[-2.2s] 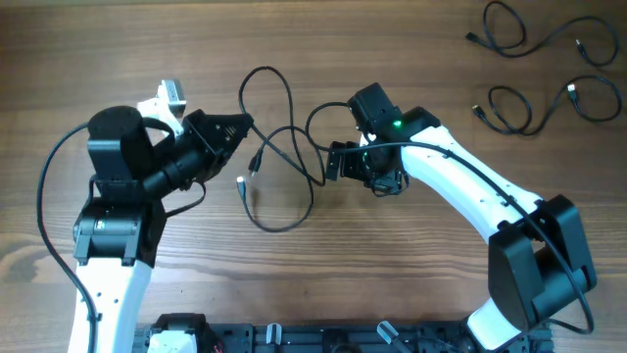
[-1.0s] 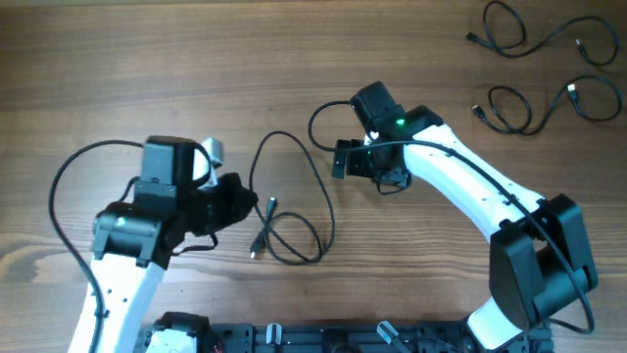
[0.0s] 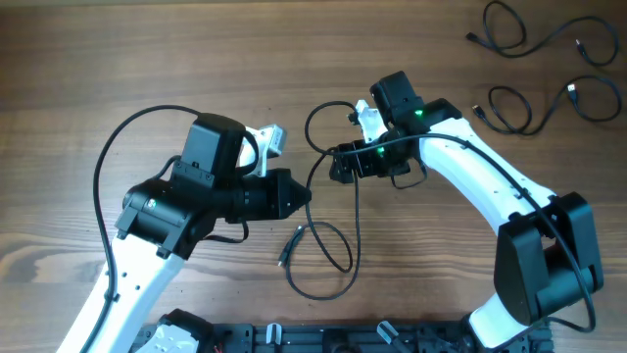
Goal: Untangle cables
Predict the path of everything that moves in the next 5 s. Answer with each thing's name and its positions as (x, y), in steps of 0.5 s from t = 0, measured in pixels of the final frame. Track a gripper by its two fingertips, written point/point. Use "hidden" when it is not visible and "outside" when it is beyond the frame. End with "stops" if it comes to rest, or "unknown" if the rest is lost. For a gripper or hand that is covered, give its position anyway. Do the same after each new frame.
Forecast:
black USB cable: (325, 236) (323, 235) (322, 233) (356, 180) (406, 143) (478, 155) (542, 170) (557, 187) (560, 203) stops
robot's left gripper: (308, 195)/(308, 195) (304, 197)/(304, 197) (302, 197)/(303, 196) (276, 200)/(320, 188) (272, 206)/(317, 193) (271, 208)/(316, 196) (266, 208)/(312, 196) (264, 208)/(310, 196) stops
robot's right gripper: (332, 175)/(371, 169) (342, 172)/(357, 170) (346, 171)/(347, 171) (374, 132)/(375, 132) (459, 111)/(459, 111) (532, 132)/(533, 132) (615, 157)/(615, 158) outside outside (594, 179)/(617, 224) (491, 182)/(518, 214)

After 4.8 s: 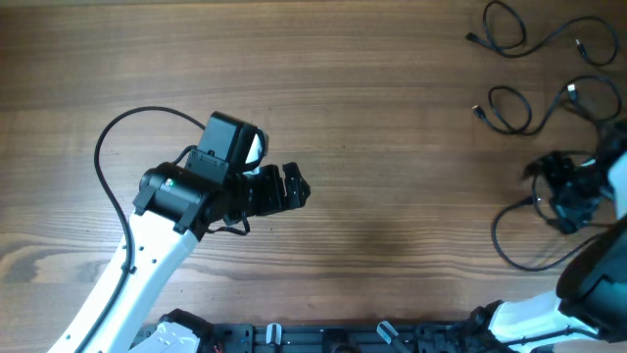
robot's right gripper: (530, 180)/(555, 222) (493, 196)/(508, 215) (508, 188)/(508, 188) (513, 136)/(543, 173) (422, 164)/(468, 182) (392, 183)/(439, 195) (394, 173)/(441, 184) (405, 163)/(449, 154) (428, 186)/(479, 168) (451, 176)/(506, 167) (446, 181)/(497, 178)

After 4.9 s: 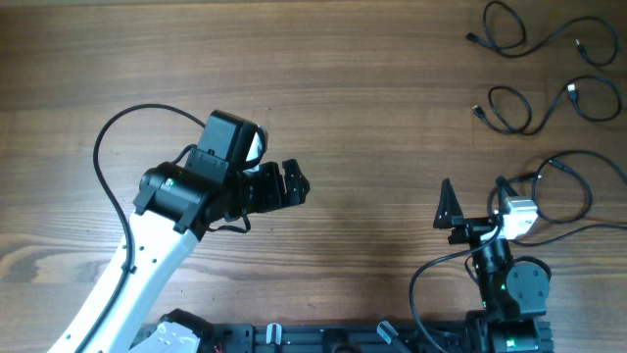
robot's left gripper: (261, 199)/(307, 187) (261, 199)/(307, 187) (261, 199)/(307, 187) (261, 199)/(307, 187) (261, 199)/(307, 187) (258, 204)/(305, 192) (258, 208)/(303, 202) (245, 198)/(288, 204) (230, 192)/(275, 204) (215, 205)/(260, 215) (203, 198)/(251, 209)

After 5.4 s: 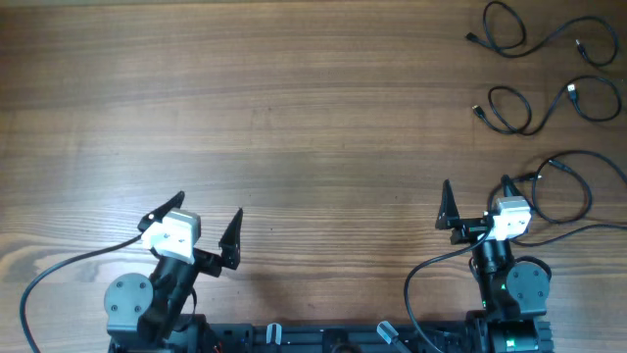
robot's left gripper: (186, 193)/(240, 209) (191, 178)/(245, 199) (169, 174)/(226, 184) (163, 188)/(215, 187) stops

